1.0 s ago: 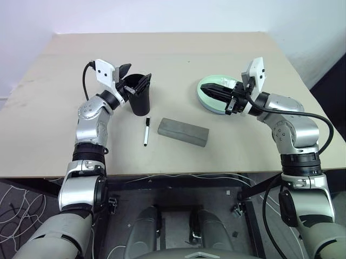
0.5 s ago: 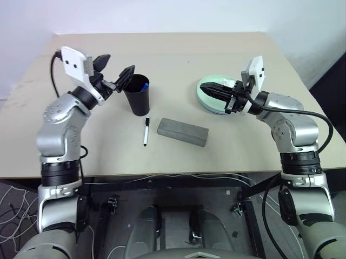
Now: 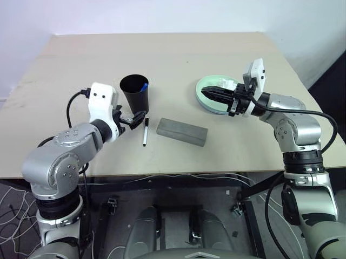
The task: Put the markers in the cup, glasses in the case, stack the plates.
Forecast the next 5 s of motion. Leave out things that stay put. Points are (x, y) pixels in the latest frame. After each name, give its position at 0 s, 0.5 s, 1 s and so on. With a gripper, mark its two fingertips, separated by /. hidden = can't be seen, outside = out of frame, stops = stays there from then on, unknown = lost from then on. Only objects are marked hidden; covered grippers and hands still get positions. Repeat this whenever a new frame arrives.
white marker with black cap: (146, 131) (146, 131) (146, 131) (146, 131) (142, 131) (150, 118) (146, 88) (138, 52) (133, 42) (132, 57) hidden
left gripper: (122, 106)/(145, 112) (133, 122)/(154, 124) (137, 131)/(157, 132) (144, 132)/(148, 133) (141, 131)/(144, 132) (148, 119)/(152, 121) (145, 89)/(149, 91) (136, 54)/(141, 56) (131, 43)/(136, 45) (130, 58)/(135, 59) (123, 56)/(143, 64)
right gripper: (202, 88)/(201, 91) (204, 87)/(203, 89) (207, 86)/(205, 90) (207, 90)/(205, 93) (207, 89)/(206, 92) (205, 88)/(204, 92) (205, 88)/(200, 98) (210, 82)/(199, 100) (212, 82)/(200, 101) stops

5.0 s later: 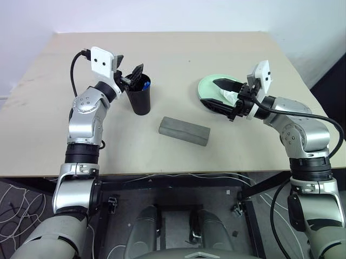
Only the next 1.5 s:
left gripper: (123, 56)/(143, 64) (114, 56)/(134, 69) (121, 89)/(137, 103) (126, 114)/(140, 129)
right gripper: (213, 81)/(200, 100) (212, 82)/(201, 101) (215, 100)/(204, 118) (222, 114)/(210, 132)

